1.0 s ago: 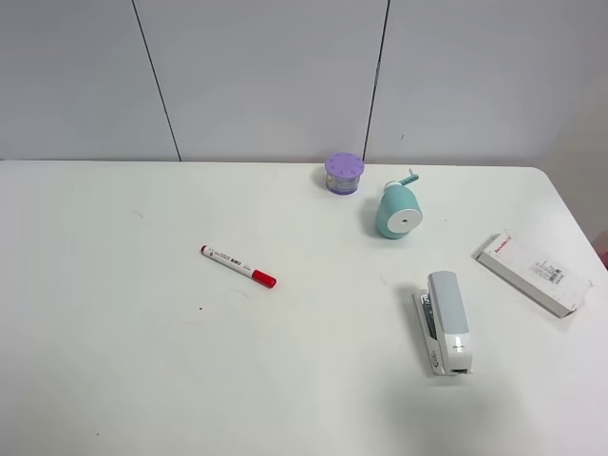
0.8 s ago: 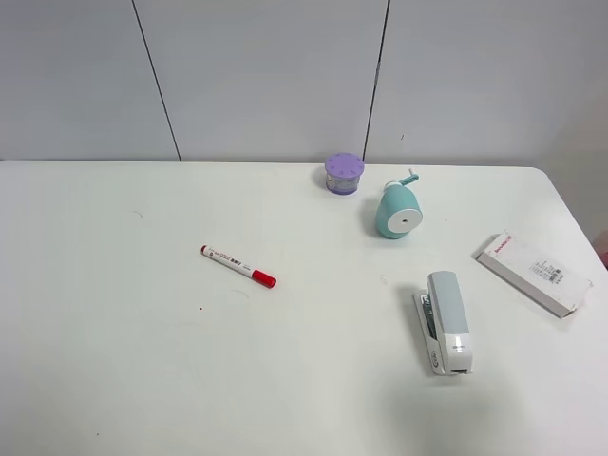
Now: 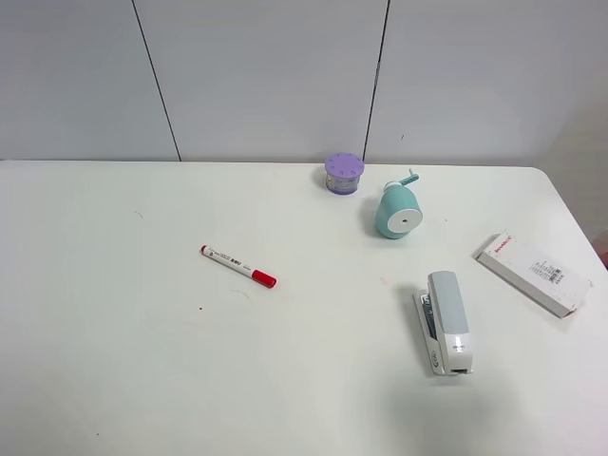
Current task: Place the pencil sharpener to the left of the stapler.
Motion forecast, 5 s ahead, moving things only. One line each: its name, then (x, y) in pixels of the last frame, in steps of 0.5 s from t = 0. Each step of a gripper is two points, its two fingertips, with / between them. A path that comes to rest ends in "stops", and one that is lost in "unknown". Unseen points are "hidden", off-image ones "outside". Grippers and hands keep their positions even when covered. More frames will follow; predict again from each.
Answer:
teal hand-crank pencil sharpener: (399, 209) (399, 209) (399, 209) (399, 209) (399, 209) (399, 209) (399, 209) (402, 204) (409, 193) (362, 202) (331, 237)
black robot gripper: outside outside (548, 185)/(597, 210) (468, 161)/(547, 174) (414, 185)/(481, 192) (388, 200)/(449, 202) (376, 210)/(433, 212) (375, 213)/(429, 211) (385, 203)/(434, 198) (348, 227)/(378, 204) (330, 267)/(344, 236)

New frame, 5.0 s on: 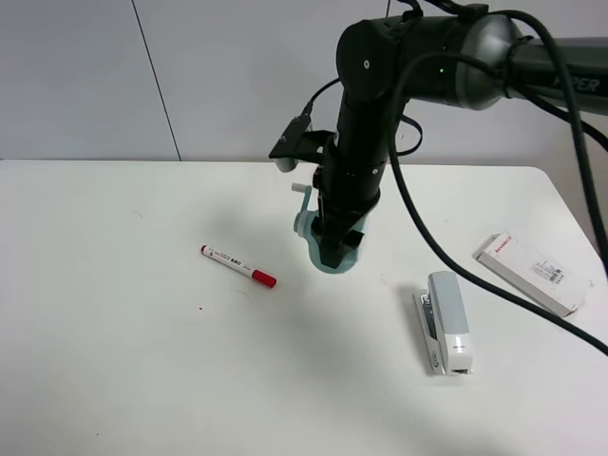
teal hand-crank pencil sharpener: (331, 237) (370, 297) (372, 304) (369, 314) (369, 319) stops
black robot gripper: (330, 267)/(344, 236) (375, 329)/(383, 295) (381, 337)/(387, 300) (381, 351)/(386, 308) (379, 357)/(384, 313) (380, 359)/(385, 315) (389, 309)/(402, 272) (403, 240)/(426, 212) (416, 171)/(449, 152) (497, 139)/(535, 123) outside

